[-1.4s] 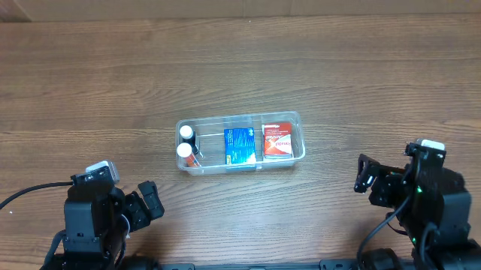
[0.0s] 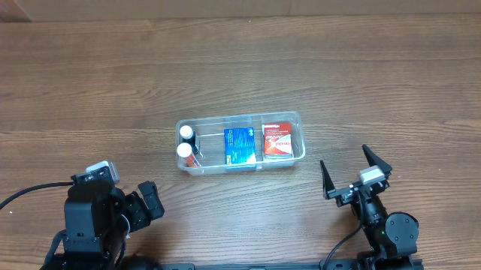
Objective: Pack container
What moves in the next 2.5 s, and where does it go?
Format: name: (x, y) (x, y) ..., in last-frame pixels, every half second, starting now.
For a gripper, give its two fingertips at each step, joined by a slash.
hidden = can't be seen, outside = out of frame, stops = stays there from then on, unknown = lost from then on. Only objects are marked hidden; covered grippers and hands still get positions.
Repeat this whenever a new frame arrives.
robot's left gripper: (112, 202)/(153, 186) (112, 202)/(153, 186) (112, 202)/(153, 186) (114, 195)/(153, 180) (118, 153)/(160, 151) (129, 158)/(170, 161)

